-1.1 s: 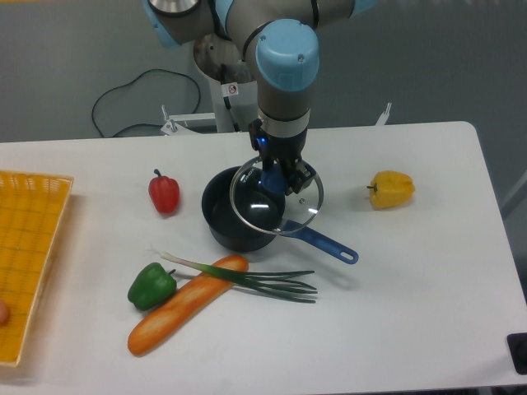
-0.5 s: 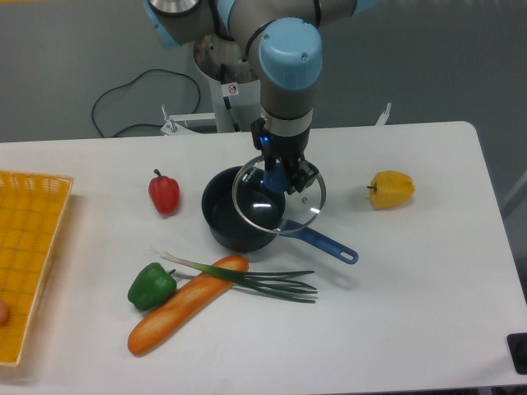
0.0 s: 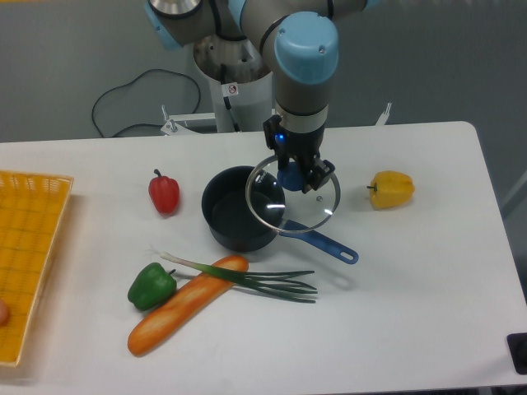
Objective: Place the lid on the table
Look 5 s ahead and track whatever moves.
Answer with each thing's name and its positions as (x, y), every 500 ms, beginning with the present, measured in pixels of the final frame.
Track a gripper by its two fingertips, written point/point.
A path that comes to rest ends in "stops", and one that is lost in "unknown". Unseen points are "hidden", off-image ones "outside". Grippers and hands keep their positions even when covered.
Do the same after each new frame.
glass lid with blue knob: (293, 193) (314, 198) (343, 204) (362, 209) (378, 219) (395, 228) (399, 236) (396, 246) (392, 255) (385, 258) (380, 260)
gripper: (304, 188)/(284, 170) (327, 191)/(306, 174) (360, 196)/(336, 181) (377, 201)/(352, 189) (395, 213)/(369, 201) (417, 220)/(391, 209) (418, 230)/(392, 219) (414, 239)/(389, 229) (409, 249)/(384, 239) (402, 253)/(377, 243) (398, 254)/(373, 244)

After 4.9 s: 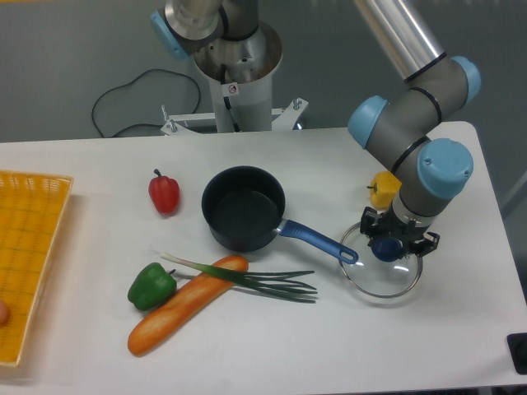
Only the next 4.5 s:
gripper: (398, 254)/(373, 244) (396, 255)/(371, 245) (391, 258)/(367, 247) (390, 259)/(366, 248) (390, 260)/(365, 248) (390, 260)/(364, 248) (390, 260)/(363, 247) (392, 260)/(362, 247) (399, 263)/(362, 247) (415, 265)/(373, 245)

